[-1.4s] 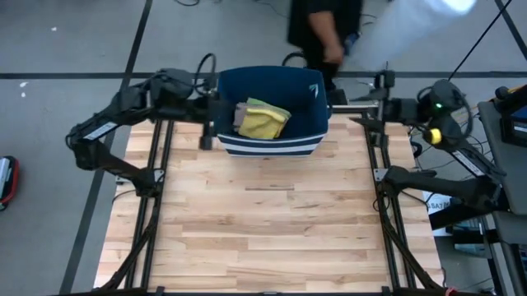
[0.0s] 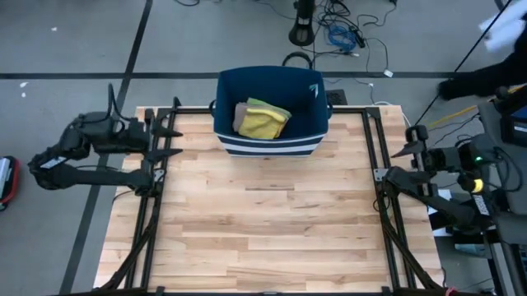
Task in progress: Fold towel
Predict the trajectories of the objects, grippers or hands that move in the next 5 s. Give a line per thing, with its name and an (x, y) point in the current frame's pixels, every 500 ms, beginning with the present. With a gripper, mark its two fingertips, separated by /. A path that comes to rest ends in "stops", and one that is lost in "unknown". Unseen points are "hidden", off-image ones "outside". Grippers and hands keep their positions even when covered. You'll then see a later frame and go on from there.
robot's left gripper: (187, 134)/(187, 149) (203, 151)/(202, 165) (212, 162)/(211, 175) (216, 165)/(214, 179) (215, 169)/(214, 181) (210, 164)/(209, 177) stops
robot's right gripper: (393, 172)/(390, 157) (366, 172)/(362, 160) (352, 175)/(347, 164) (342, 176)/(339, 166) (340, 177)/(337, 166) (337, 179)/(334, 169) (337, 179)/(334, 169) (338, 177)/(335, 166) (338, 168)/(336, 158) stops

